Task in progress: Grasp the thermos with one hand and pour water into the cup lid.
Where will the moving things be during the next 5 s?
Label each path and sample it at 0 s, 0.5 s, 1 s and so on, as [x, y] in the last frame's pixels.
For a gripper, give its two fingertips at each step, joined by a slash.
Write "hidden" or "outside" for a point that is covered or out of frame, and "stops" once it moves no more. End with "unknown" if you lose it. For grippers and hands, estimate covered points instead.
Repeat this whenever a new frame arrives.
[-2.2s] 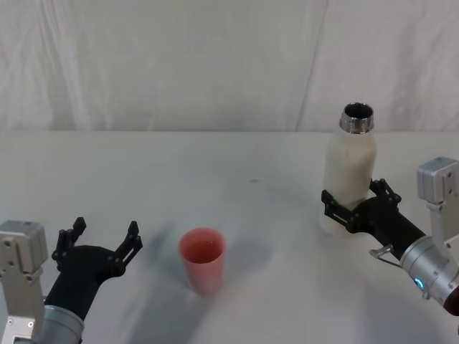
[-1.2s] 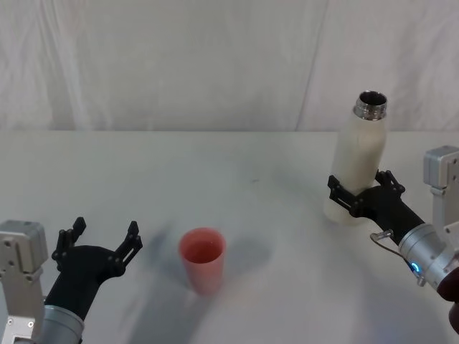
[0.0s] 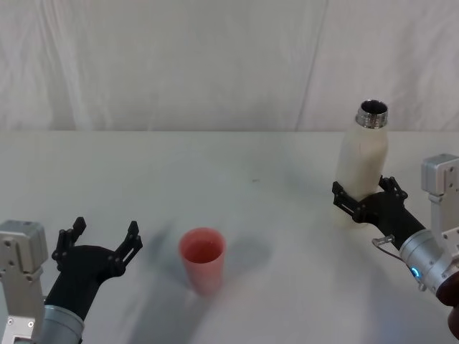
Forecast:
robot's right gripper: [330, 181]/[366, 171] [329, 182]/[365, 172] [329, 182]/[366, 172] [329, 182]/[366, 172] [327, 181]/[365, 170] [329, 180]/[366, 169] [332, 181]/[370, 171] [333, 182]/[370, 171] [342, 189]/[380, 178] [351, 193]/[391, 182] [347, 202]/[388, 191]

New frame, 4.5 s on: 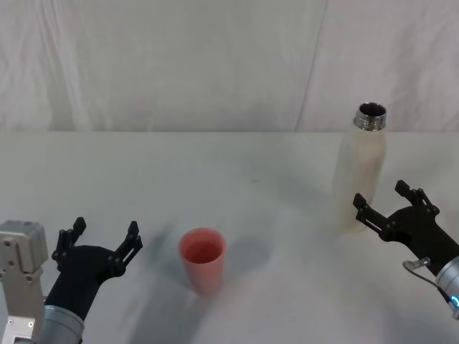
robot's right gripper: [351, 193]/[391, 182] [347, 202]/[388, 191] [330, 221]/[370, 208] stops

